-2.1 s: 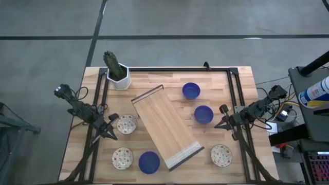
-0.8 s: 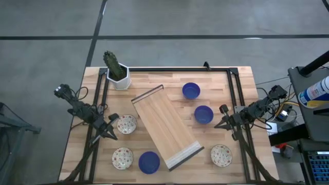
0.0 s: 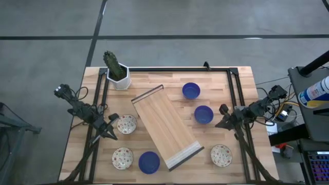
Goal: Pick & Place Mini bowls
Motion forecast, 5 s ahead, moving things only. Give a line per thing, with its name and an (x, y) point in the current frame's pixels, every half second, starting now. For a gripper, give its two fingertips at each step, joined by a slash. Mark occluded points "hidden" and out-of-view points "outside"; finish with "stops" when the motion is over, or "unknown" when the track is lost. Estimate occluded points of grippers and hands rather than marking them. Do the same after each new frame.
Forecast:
floral patterned small plate: (221, 156) (221, 156) (221, 156) (221, 156) (221, 156) (221, 156) (222, 153) (224, 148) (225, 144) (225, 135) (208, 125)
robot's right gripper: (216, 126)/(216, 126) (217, 124)/(217, 124) (212, 132)/(210, 129) (215, 156)/(214, 151) (218, 175)/(219, 168) (221, 171)/(222, 165) (221, 167)/(221, 162) (221, 162)/(221, 162) (224, 154)/(224, 154) (223, 145)/(223, 145) (208, 137)/(208, 137)

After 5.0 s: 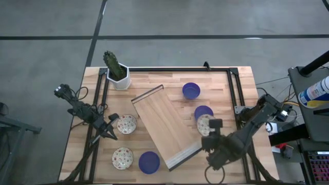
floral patterned small plate: (208, 125) (192, 133) (177, 141) (176, 146) stops
robot's right gripper: (208, 137)/(208, 137) (191, 136)/(191, 136) (185, 150)/(185, 150) (184, 154)/(184, 153) (185, 156)/(185, 155) (186, 155)/(185, 153) (186, 156)/(183, 153) (187, 155)/(184, 152) (188, 155)/(186, 151) (191, 147)/(190, 144) (206, 129)/(206, 126)

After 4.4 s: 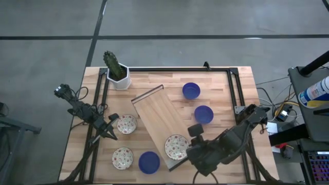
blue mini bowl: (204, 115) (204, 115) (204, 115) (204, 115) (204, 115) (204, 115) (202, 112) (199, 107) (195, 101) (179, 101) (166, 101)
robot's right gripper: (190, 150)/(189, 146) (203, 131)/(203, 128) (207, 124)/(207, 119) (208, 126)/(207, 120) (206, 125)/(205, 120) (206, 127)/(205, 122) (206, 126)/(206, 123) (206, 121)/(206, 121) (203, 113)/(203, 113) (186, 111)/(186, 111) (168, 110)/(168, 110)

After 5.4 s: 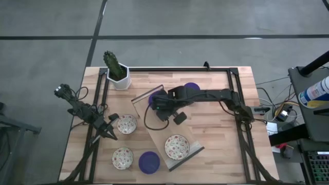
robot's right gripper: (166, 110)/(166, 110) (165, 112)/(164, 112) (165, 114)/(163, 111) (177, 111)/(176, 109) (192, 108)/(192, 105) (202, 107)/(202, 105) (202, 110)/(201, 107) (197, 108)/(196, 104) (193, 102)/(192, 97) (194, 100)/(193, 95) (192, 103)/(191, 98)

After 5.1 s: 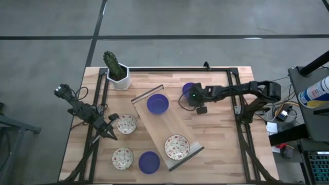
blue mini bowl: (191, 91) (194, 88) (192, 83) (184, 84) (172, 90) (161, 97) (157, 100) (157, 101) (158, 103) stops
robot's right gripper: (192, 102)/(192, 97) (195, 97)/(194, 96) (197, 90)/(197, 90) (184, 97)/(184, 97) (170, 106)/(170, 106) (165, 108)/(165, 108) (164, 109)/(164, 109) (165, 109)/(165, 109) (165, 110)/(164, 110) (164, 110)/(162, 107) (164, 110)/(162, 108)

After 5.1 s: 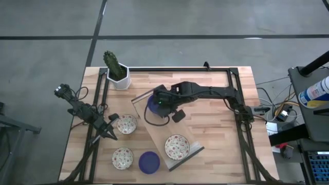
robot's left gripper: (116, 140)/(116, 140) (116, 140)/(116, 140) (116, 140)/(116, 140) (116, 140)/(116, 140) (116, 139)/(116, 139) (114, 137)/(114, 137) (112, 129)/(112, 129) (124, 123)/(124, 124) (137, 138)/(135, 143) (139, 164)/(137, 169) (142, 171)/(141, 176)
robot's right gripper: (164, 108)/(162, 106) (169, 107)/(168, 107) (174, 113)/(174, 113) (189, 115)/(189, 115) (199, 116)/(199, 116) (205, 116)/(205, 116) (207, 115)/(207, 115) stops

